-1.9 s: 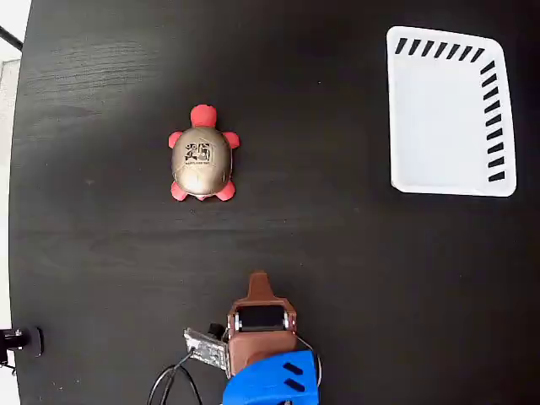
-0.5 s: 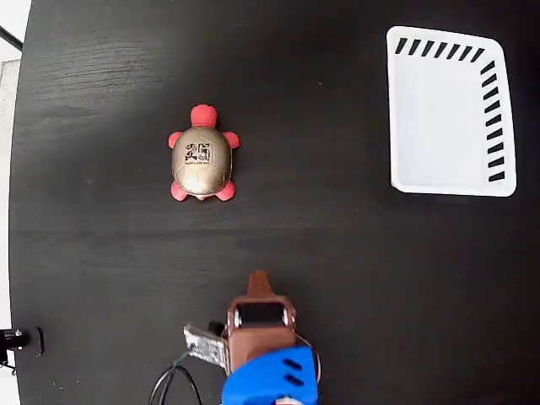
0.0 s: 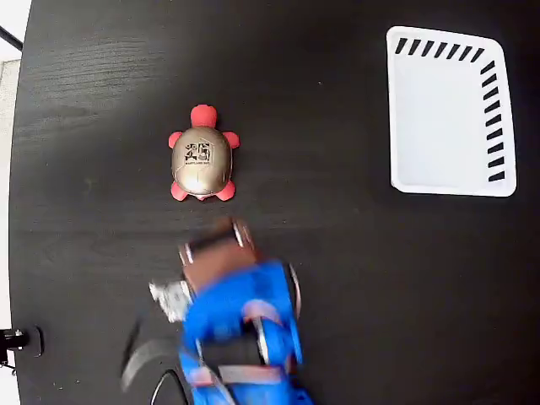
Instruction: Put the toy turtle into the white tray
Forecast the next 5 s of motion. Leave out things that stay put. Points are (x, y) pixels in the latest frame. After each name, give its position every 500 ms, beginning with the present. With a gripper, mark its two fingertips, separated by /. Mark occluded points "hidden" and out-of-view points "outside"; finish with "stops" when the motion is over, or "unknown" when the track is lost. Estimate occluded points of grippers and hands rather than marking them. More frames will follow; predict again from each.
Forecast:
brown gripper on blue arm: (221, 219)/(225, 230) (201, 167)/(209, 176) (184, 160)/(218, 174) (168, 155)/(231, 172) (164, 156)/(233, 169) (164, 160)/(236, 164) (164, 163)/(238, 162) (167, 164)/(238, 162) (173, 163)/(237, 162) (178, 162)/(235, 161) (180, 160)/(237, 159)

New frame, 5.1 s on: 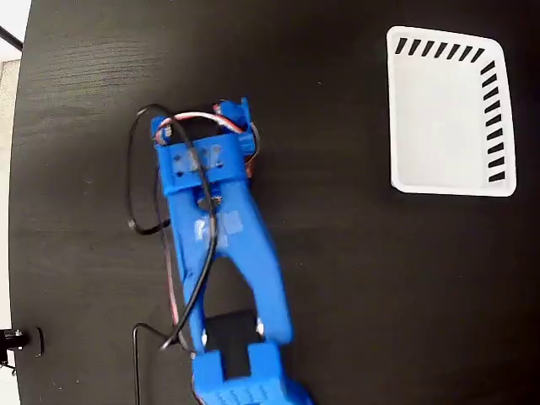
red toy turtle with gold shell: (208, 154) (201, 130) (272, 87) (469, 92) (477, 114) (461, 101) (455, 101) (446, 95) (440, 94) stops
brown gripper on blue arm: (180, 159)/(237, 159) (169, 134)/(235, 138) (246, 68)/(294, 117) (480, 66)/(454, 125) (491, 90)/(457, 140) (476, 78)/(443, 128) (474, 78)/(439, 129) (482, 77)/(437, 130) (487, 74)/(435, 131) (466, 76)/(435, 123) (388, 57)/(380, 84)

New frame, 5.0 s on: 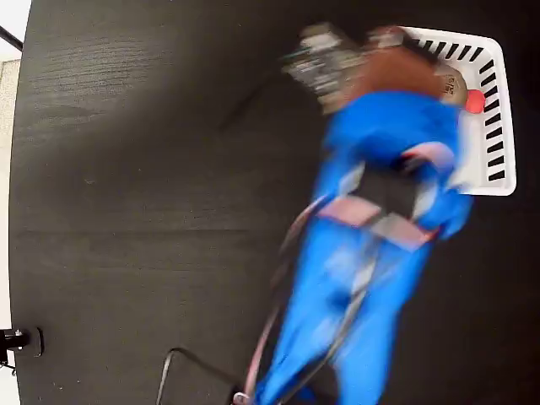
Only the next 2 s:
brown gripper on blue arm: (388, 57)/(380, 84) (328, 144)/(324, 162) (267, 230)/(267, 240) (258, 265)/(259, 273) (256, 272)/(256, 278)

